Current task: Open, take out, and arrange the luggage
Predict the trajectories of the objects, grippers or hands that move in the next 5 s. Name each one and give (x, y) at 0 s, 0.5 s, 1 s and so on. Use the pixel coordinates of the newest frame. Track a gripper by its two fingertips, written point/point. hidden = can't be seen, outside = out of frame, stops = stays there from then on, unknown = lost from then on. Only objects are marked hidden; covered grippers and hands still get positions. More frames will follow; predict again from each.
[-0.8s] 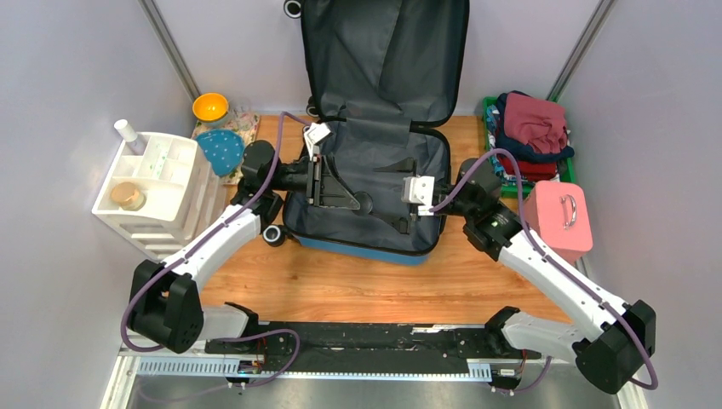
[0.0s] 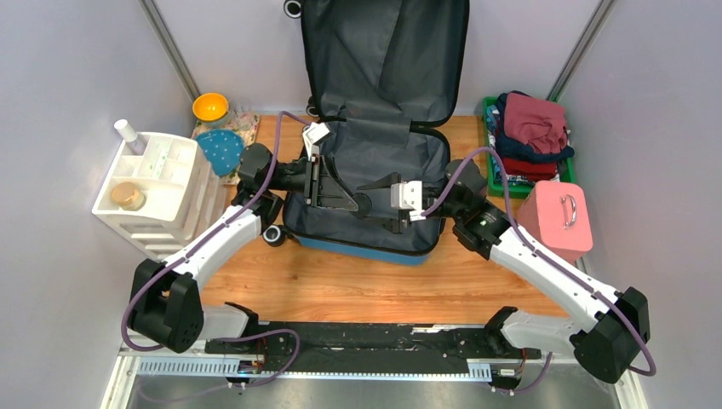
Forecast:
small black round jar: (361, 203) (361, 206) (364, 188) (355, 186) (348, 189) (345, 189) (290, 178) (223, 167) (173, 192) (161, 194) (163, 197)
robot's left gripper: (362, 206)/(360, 207) (362, 207)/(359, 209) (332, 181)/(344, 194) (337, 174)/(355, 183) (348, 178)/(366, 188) (354, 180)/(364, 185) (314, 155)/(327, 159) (215, 168)/(231, 166) (159, 194)/(177, 191) (152, 192)/(169, 190) (148, 195)/(178, 191)
robot's right gripper: (356, 216)/(356, 189) (356, 219)/(355, 197) (360, 200)/(364, 180) (355, 195)/(361, 177) (351, 197)/(358, 178) (351, 197)/(358, 178) (363, 198)/(377, 167) stops

